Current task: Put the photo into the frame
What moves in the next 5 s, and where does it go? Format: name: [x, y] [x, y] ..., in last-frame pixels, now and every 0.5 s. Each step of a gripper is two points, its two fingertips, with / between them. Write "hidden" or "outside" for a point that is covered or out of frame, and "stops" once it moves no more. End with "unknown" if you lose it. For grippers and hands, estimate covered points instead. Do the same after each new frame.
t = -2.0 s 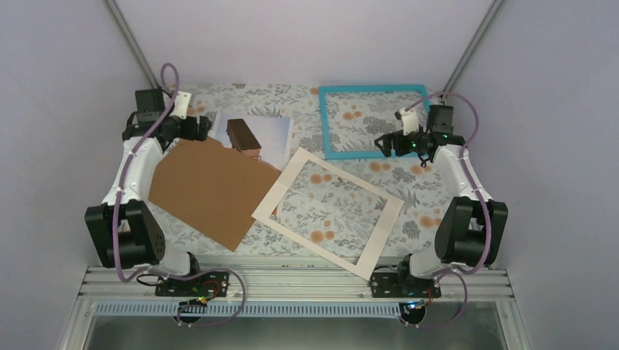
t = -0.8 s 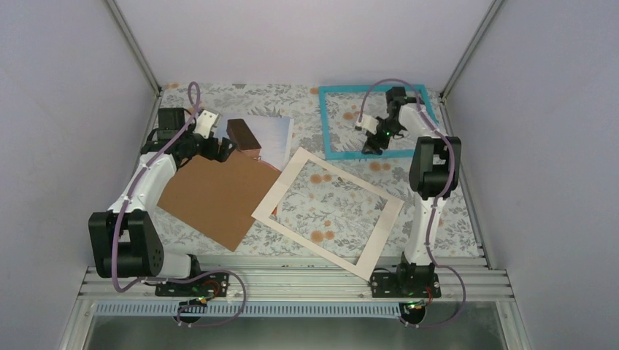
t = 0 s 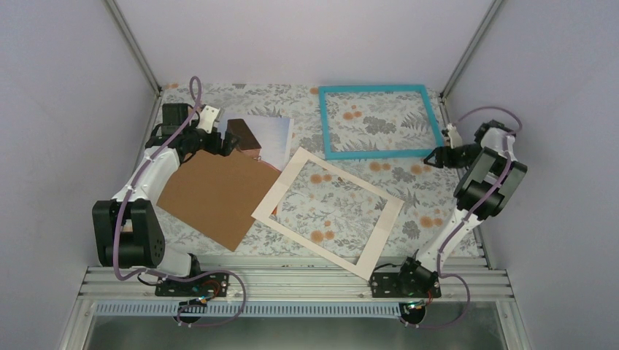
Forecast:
blue and wood picture frame: [378, 121] [378, 121] [378, 121] [378, 121] [378, 121] [378, 121] [379, 121] [379, 119] [373, 109] [356, 60] [332, 63]
cream mat border: [330, 210] [329, 210] [326, 210] [311, 214] [294, 220] stops
clear plastic sheet: [327, 195] [317, 190] [297, 183] [259, 179] [242, 178] stops
robot's left gripper: [216, 130]/[240, 139] [216, 128]/[239, 137] [215, 129]/[239, 138] [213, 127]/[238, 134] [214, 126]/[238, 133] [215, 124]/[239, 132] [216, 122]/[239, 130] [213, 116]/[238, 124] [225, 91]/[249, 102] [250, 57]/[272, 74] [266, 49]/[284, 58]
robot's right gripper: [424, 161]/[435, 162] [406, 172]/[414, 178] [357, 173]/[365, 176] [316, 173]/[322, 172] [332, 164]/[339, 156] [357, 155]/[361, 139] [358, 163]/[358, 151] [353, 155]/[353, 153] [335, 108]/[337, 106] [343, 50]/[344, 47] [329, 50]/[327, 46]

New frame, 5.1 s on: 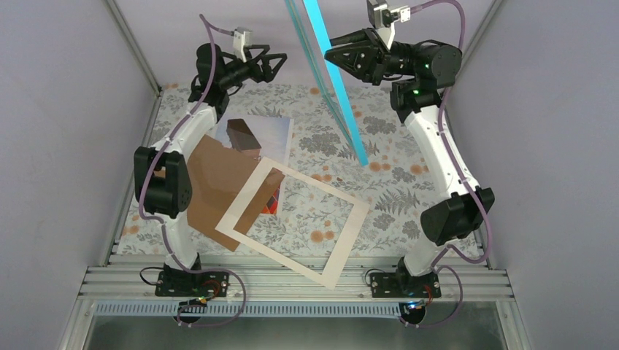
blue and wood picture frame: [329, 64] [321, 66] [312, 68] [310, 61] [331, 84] [338, 96] [348, 114] [358, 142] [359, 156] stops
robot's left gripper: [269, 47]/[286, 56] [280, 37]/[292, 47] [290, 48]/[291, 50] [275, 56]/[278, 56] [282, 83]/[286, 82] [285, 93]/[290, 93] [289, 105]/[301, 106] [263, 93]/[289, 98] [226, 116]/[250, 119] [182, 134]/[205, 132] [176, 146]/[195, 144]
robot's right gripper: [327, 52]/[326, 48] [315, 59]/[313, 55] [321, 64]/[317, 57] [367, 62]/[381, 50] [360, 80]/[388, 70] [376, 89]/[395, 86] [398, 110]/[400, 110] [407, 141]/[410, 142] [401, 157]/[406, 158] [390, 139]/[408, 141] [307, 172]/[316, 160]

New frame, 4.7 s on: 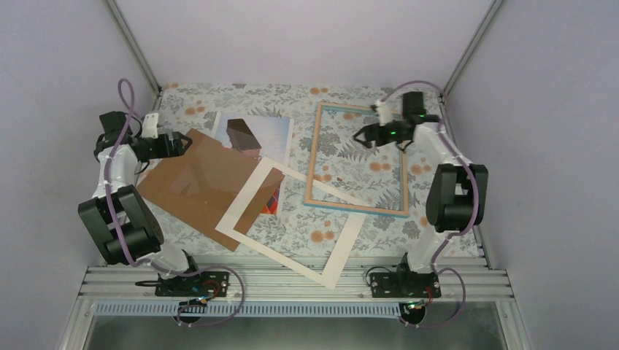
brown backing board: [211, 186] [211, 186] [211, 186] [210, 186] [209, 187] [205, 190] [201, 194] stops
clear plastic sheet: [242, 178] [242, 178] [240, 177] [236, 177] [232, 176] [230, 176] [227, 176] [225, 177] [223, 178] [222, 181] [222, 184]
robot's left gripper: [168, 144]/[192, 141] [183, 140]/[200, 139] [201, 122]/[217, 122] [207, 126]/[220, 126] [214, 132]/[224, 131] [218, 132]/[224, 128] [205, 137]/[210, 131] [197, 143]/[202, 135] [189, 152]/[194, 143] [187, 157]/[192, 147] [185, 160]/[188, 149]
robot's right gripper: [354, 138]/[369, 133] [292, 188]/[299, 175] [283, 205]/[289, 193] [277, 198]/[282, 187] [274, 194]/[278, 184] [273, 193]/[278, 183] stops

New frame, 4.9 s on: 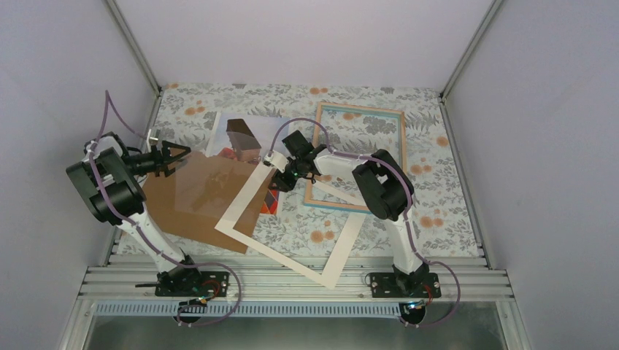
robot's left gripper: [186, 161]/[190, 149] [184, 158]/[187, 147] [180, 158]/[187, 150] [180, 165]/[188, 160] [193, 156]/[196, 152] [198, 150]/[200, 148] [198, 161]/[209, 156] [233, 136]/[242, 139] [247, 148]/[255, 151] [252, 157]/[258, 159] [256, 159]/[262, 160]
robot's right gripper: [272, 189]/[277, 180] [272, 188]/[277, 180] [272, 188]/[277, 179] [273, 187]/[278, 179] [273, 187]/[278, 178] [267, 177]/[275, 164] [273, 186]/[278, 176] [286, 206]/[288, 200] [283, 202]/[284, 199] [278, 197]/[278, 196] [276, 196]/[277, 194]

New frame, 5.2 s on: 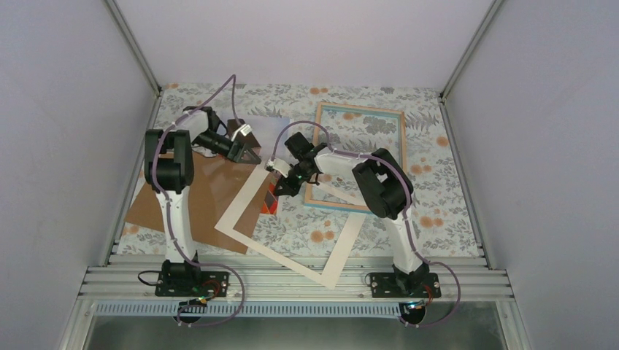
blue and wood picture frame: [359, 158] [359, 158] [359, 158] [359, 158] [359, 158] [359, 158] [359, 158] [359, 158] [358, 157] [350, 156] [324, 156]
clear plastic sheet: [227, 186] [224, 166] [221, 146] [222, 122] [242, 89] [268, 95] [295, 111] [305, 122] [311, 129] [308, 115] [320, 106]
robot's left gripper: [255, 162]/[260, 162] [244, 166]/[246, 165] [228, 143]/[229, 143] [218, 80]/[218, 80] [239, 54]/[239, 54] [250, 67]/[253, 71] [274, 96]/[277, 102] [287, 111]/[288, 111] [280, 121]/[280, 121] [279, 108]/[279, 108] [304, 93]/[304, 93]
robot's right gripper: [276, 195]/[276, 194] [275, 194]/[276, 192] [279, 169]/[287, 155] [310, 130]/[318, 129] [310, 99]/[309, 108] [327, 92]/[327, 92] [340, 122]/[340, 122] [351, 129]/[352, 130] [395, 146]/[410, 152] [387, 155]/[397, 158] [369, 159]/[378, 163]

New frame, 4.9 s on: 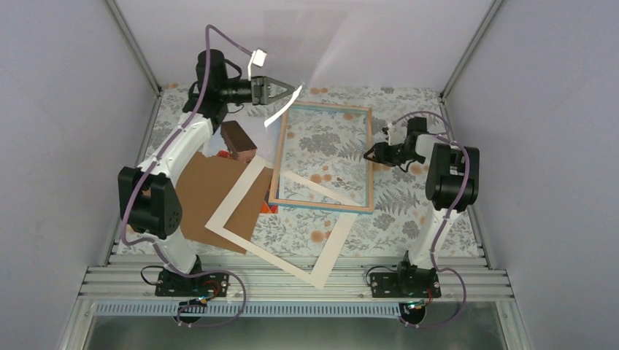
clear plastic sheet: [319, 99] [325, 152] stops
robot's left gripper: [293, 90]/[294, 90] [317, 123]/[317, 123] [311, 131]/[311, 131] [310, 137]/[310, 137] [310, 139]/[310, 139] [309, 139]/[310, 139] [309, 138]/[309, 138] [309, 135]/[309, 135] [307, 137]/[307, 137] [305, 139]/[306, 139] [303, 141]/[303, 141]
robot's right gripper: [365, 157]/[374, 159] [398, 160]/[407, 167] [392, 160]/[401, 167] [383, 160]/[393, 166] [380, 161]/[390, 166] [378, 161]/[388, 166] stops

